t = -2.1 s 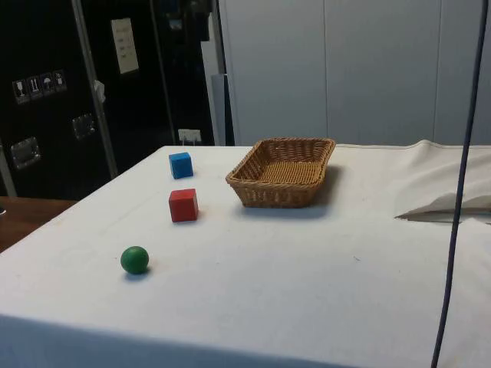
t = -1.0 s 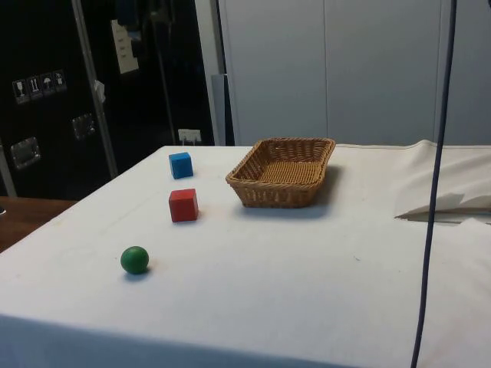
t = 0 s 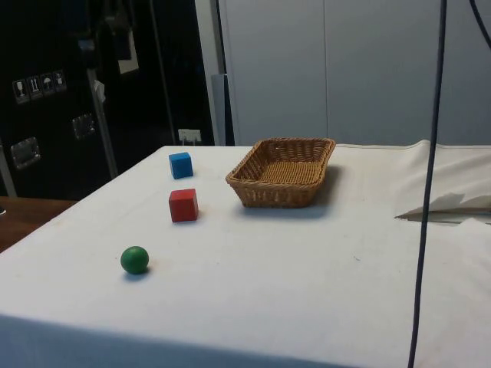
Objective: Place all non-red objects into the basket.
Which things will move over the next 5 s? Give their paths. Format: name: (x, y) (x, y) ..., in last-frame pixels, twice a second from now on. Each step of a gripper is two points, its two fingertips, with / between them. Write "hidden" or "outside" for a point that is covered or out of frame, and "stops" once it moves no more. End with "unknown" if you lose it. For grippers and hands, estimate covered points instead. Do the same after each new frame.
robot gripper: (91, 68)/(124, 59) (69, 74)/(104, 64) (56, 99)/(93, 86) (57, 132)/(92, 116) (61, 155)/(95, 136) (67, 170)/(100, 149) (74, 184)/(105, 161) (85, 203)/(114, 178) (100, 220)/(128, 195) (109, 233)/(136, 207) (112, 250)/(138, 224)

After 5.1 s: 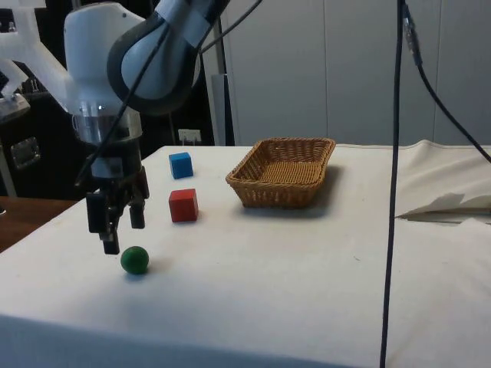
green ball: (134, 260) (134, 260) (134, 260) (134, 260) (135, 261) (135, 249) (134, 219) (140, 192) (160, 169) (179, 146) (201, 139)
robot gripper: (112, 253)/(138, 227) (124, 261)/(149, 235) (125, 274)/(150, 248) (125, 279)/(150, 253) (127, 279)/(149, 255) (130, 267)/(146, 247) (130, 238)/(141, 220) (138, 211)/(146, 196) (159, 187)/(164, 175) (179, 164)/(181, 154) (201, 157)/(203, 148)

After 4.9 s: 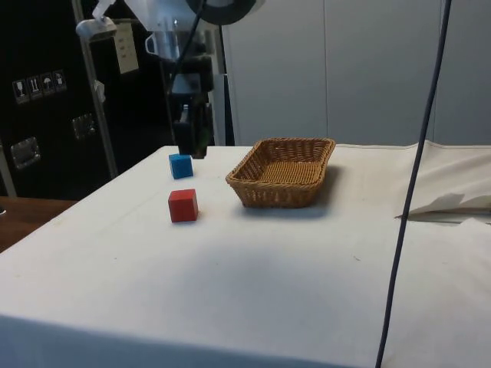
green ball: (197, 140) (218, 139) (237, 139) (256, 143) (265, 146) (269, 152) (271, 162) (274, 161) (288, 155) (306, 155) (306, 155)
robot gripper: (197, 157)/(199, 148) (219, 155)/(219, 146) (239, 154)/(239, 146) (256, 157)/(256, 149) (265, 160)/(266, 151) (268, 166)/(271, 156) (269, 174)/(273, 156) (267, 167)/(275, 148) (268, 147)/(277, 130) (267, 139)/(276, 122) (254, 140)/(264, 124)

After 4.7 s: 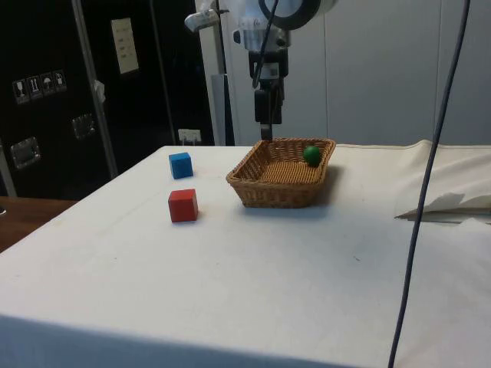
robot gripper: (266, 140)/(275, 123) (245, 140)/(256, 124) (221, 146)/(233, 130) (204, 149)/(218, 134) (189, 152)/(207, 138) (183, 154)/(203, 140) (182, 152)/(204, 139) (175, 155)/(200, 143) (166, 162)/(192, 150) (168, 160)/(196, 149) (163, 158)/(192, 148)

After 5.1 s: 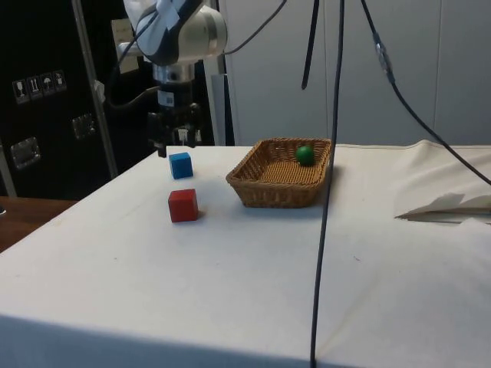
blue cube: (181, 166) (181, 166) (181, 166) (181, 166) (180, 166) (179, 166) (178, 165) (176, 159) (174, 140) (174, 123) (177, 106)
robot gripper: (162, 157)/(191, 147) (165, 156)/(195, 147) (168, 161)/(199, 153) (164, 168)/(195, 160) (161, 166)/(193, 158) (162, 166)/(192, 158) (168, 166)/(188, 160) (167, 159)/(187, 153) (164, 140)/(184, 135) (166, 121)/(185, 117) (169, 104)/(188, 100)

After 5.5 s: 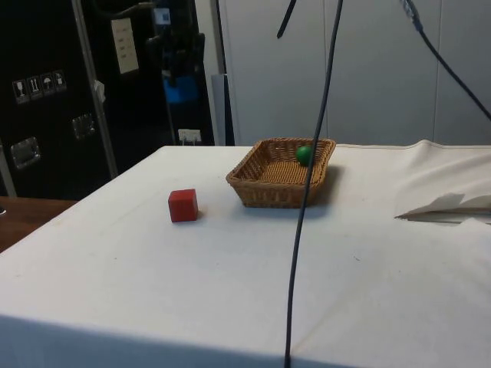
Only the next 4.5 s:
blue cube: (180, 90) (184, 79) (187, 71) (191, 75) (199, 73) (205, 74) (212, 76) (222, 85) (234, 95) (251, 107)
robot gripper: (173, 86)/(190, 83) (176, 75)/(194, 73) (180, 67)/(198, 65) (183, 70)/(202, 68) (191, 69)/(211, 68) (199, 71)/(217, 69) (206, 72)/(223, 71) (218, 81)/(233, 79) (231, 91)/(244, 88) (248, 103)/(261, 100)

